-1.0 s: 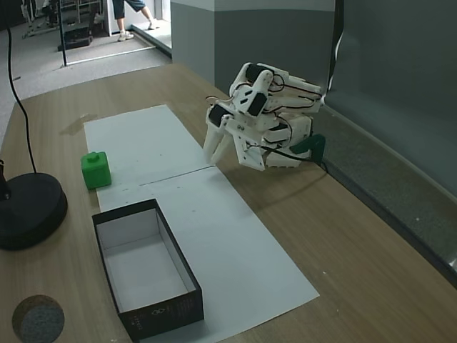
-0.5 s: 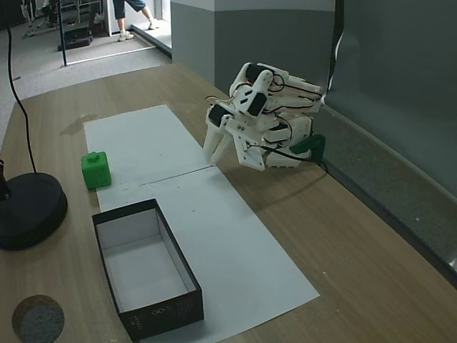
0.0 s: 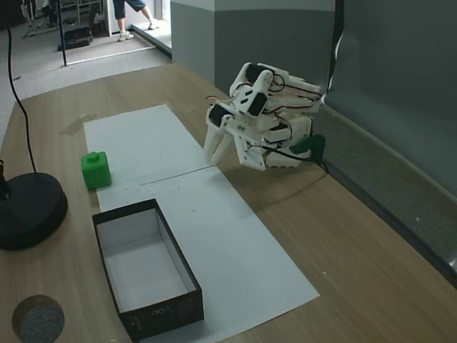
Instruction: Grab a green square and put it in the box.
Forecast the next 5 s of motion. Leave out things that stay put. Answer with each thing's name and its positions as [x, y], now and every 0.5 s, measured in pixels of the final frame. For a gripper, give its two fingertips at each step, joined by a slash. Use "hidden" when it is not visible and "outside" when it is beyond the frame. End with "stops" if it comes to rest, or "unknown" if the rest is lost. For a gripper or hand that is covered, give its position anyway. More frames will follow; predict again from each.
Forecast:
green cube: [96, 170] [96, 170] [96, 170] [96, 170] [96, 170] [90, 149] [84, 128] [103, 120] [142, 166] [147, 239] [141, 258]
gripper: [211, 165]/[211, 165] [173, 141]/[169, 137] [159, 112]/[141, 87] [133, 131]/[99, 125] [105, 150]/[74, 147] [112, 170]/[81, 170] [108, 171]/[90, 171] [125, 75]/[107, 56] [147, 205]/[128, 207] [163, 225]/[145, 232] [165, 231]/[134, 244]

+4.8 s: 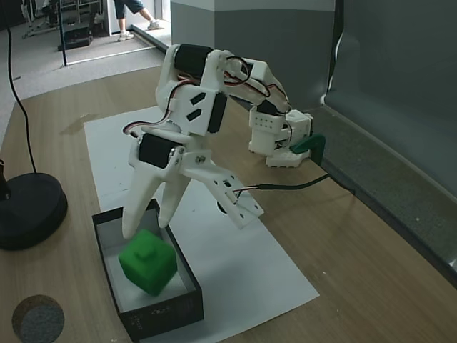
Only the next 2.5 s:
green cube: [148, 262] [131, 253] stops
gripper: [165, 231]/[134, 244] [158, 172]/[155, 172] outside [221, 44]/[221, 44] [203, 84]/[203, 84] [187, 143]/[187, 143]

